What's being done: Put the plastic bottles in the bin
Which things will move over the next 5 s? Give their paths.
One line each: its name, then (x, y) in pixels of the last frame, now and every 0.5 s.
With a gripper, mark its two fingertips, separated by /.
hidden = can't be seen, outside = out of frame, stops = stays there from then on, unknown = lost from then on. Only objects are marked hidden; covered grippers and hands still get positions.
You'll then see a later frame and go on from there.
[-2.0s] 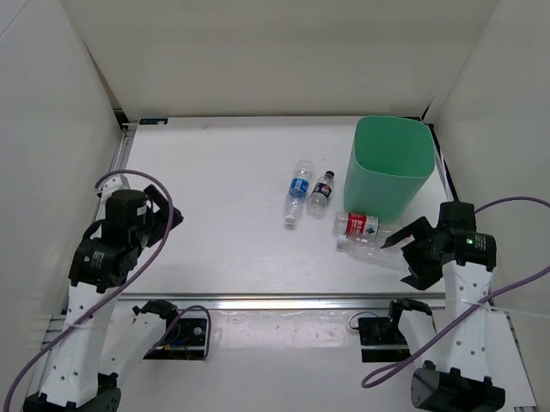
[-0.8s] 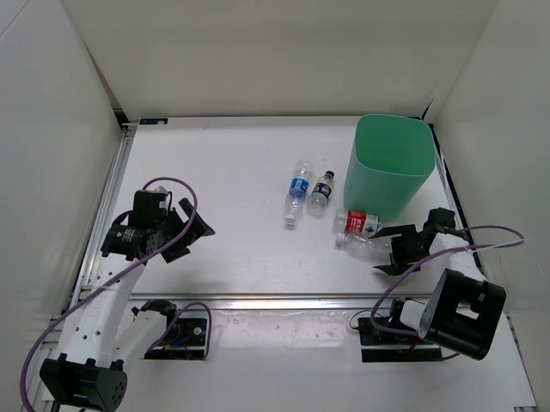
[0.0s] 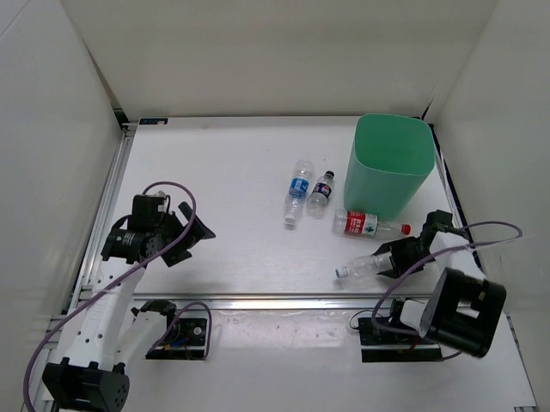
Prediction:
clear unlabeled bottle: (370, 264) (431, 152) (406, 139) (395, 149) (385, 159) (389, 159) stops
red-label bottle: (370, 225) (370, 225) (370, 225) (370, 226) (370, 227) (370, 223) (367, 226) (391, 156) (407, 104) (393, 125) (379, 147)
left gripper: (216, 236)/(183, 202) (220, 229)/(186, 198) (227, 219)/(196, 184) (227, 220)/(196, 184) (225, 221)/(196, 185) (222, 225)/(194, 189) (220, 227)/(193, 190) (228, 215)/(205, 178) (242, 201)/(226, 165) (273, 191)/(263, 157) (304, 180)/(300, 149)
right gripper: (373, 253)/(377, 274) (449, 130)/(460, 157) (407, 114)/(424, 135) (399, 158)/(408, 185) (391, 204)/(393, 238) (380, 206)/(382, 238) (379, 214)/(381, 235) (408, 141)/(415, 159) (429, 87)/(441, 104) (420, 112)/(435, 130) (411, 138)/(430, 155)

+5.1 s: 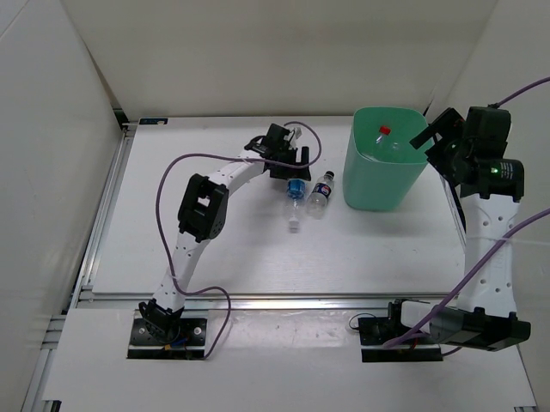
blue-label bottle: (296, 196) (313, 127) (332, 78) (355, 122) (376, 161) stops
small Pepsi bottle: (321, 194) (324, 193) (327, 192) (327, 192) (327, 192) (327, 192) (327, 192) (337, 205) (308, 160) (356, 66) (386, 149)
left gripper: (309, 179)/(306, 148) (320, 106)/(312, 104) (326, 49)/(311, 66) (306, 65)/(283, 62) (290, 85)/(262, 65) (299, 135)/(293, 118) (308, 185)/(324, 171) (326, 201)/(340, 193) (293, 157)/(308, 148) (354, 59)/(341, 54) (383, 135)/(390, 120)
right gripper: (410, 142)/(429, 160) (410, 147)/(430, 164) (410, 151)/(432, 168) (410, 157)/(433, 174) (410, 163)/(434, 181) (405, 168)/(431, 189) (399, 173)/(428, 198) (399, 175)/(427, 201) (400, 174)/(428, 199) (413, 152)/(439, 173) (407, 163)/(434, 181)

